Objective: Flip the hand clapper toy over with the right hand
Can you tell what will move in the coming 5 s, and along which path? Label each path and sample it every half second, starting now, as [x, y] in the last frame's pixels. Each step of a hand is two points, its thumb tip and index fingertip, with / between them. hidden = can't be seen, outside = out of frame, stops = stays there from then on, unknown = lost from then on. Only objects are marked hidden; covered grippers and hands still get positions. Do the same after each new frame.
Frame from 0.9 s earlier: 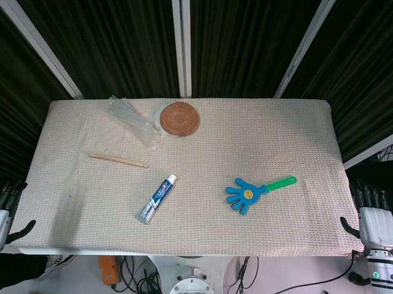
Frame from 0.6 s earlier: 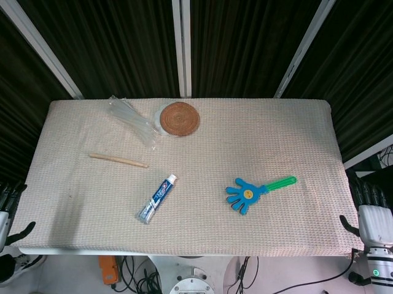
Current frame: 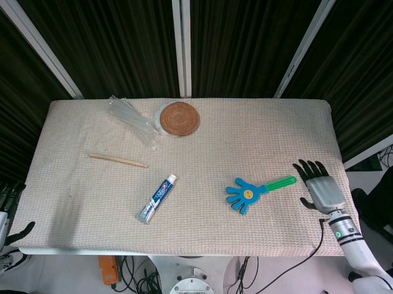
hand-shaped clapper toy with green handle: [257, 192] [257, 192] [257, 192] [257, 192] [258, 192] [255, 191] [250, 187] [247, 181] [249, 176] [268, 179] [259, 187]
right robot hand: [302, 198]/[294, 165] [267, 195]/[256, 166] [266, 195]/[257, 174] [265, 195]/[258, 180] [265, 194]/[260, 184] [261, 194]/[258, 184] [255, 192]/[253, 181] [251, 187]/[250, 176] [252, 181]/[251, 169] [268, 174]/[258, 162] [266, 184]/[259, 176]

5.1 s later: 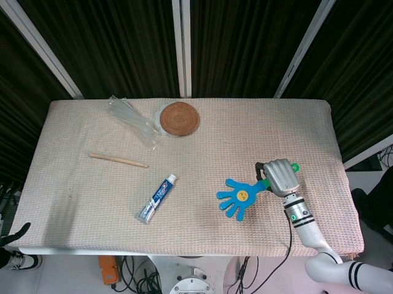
hand-shaped clapper toy with green handle: [257, 189] [279, 161] [264, 174] [262, 175] [289, 142] [270, 162] [277, 155] [280, 146] [259, 163] [247, 170] [237, 176]
right robot hand: [265, 186]/[260, 179] [279, 164]/[273, 149] [275, 173]/[270, 167] [273, 175]/[268, 167] [281, 154]/[283, 146] [278, 166]/[275, 156] [277, 162]/[277, 153] [275, 157]/[276, 147] [267, 167]/[264, 157] [257, 173]/[254, 165] [249, 178]/[248, 160]

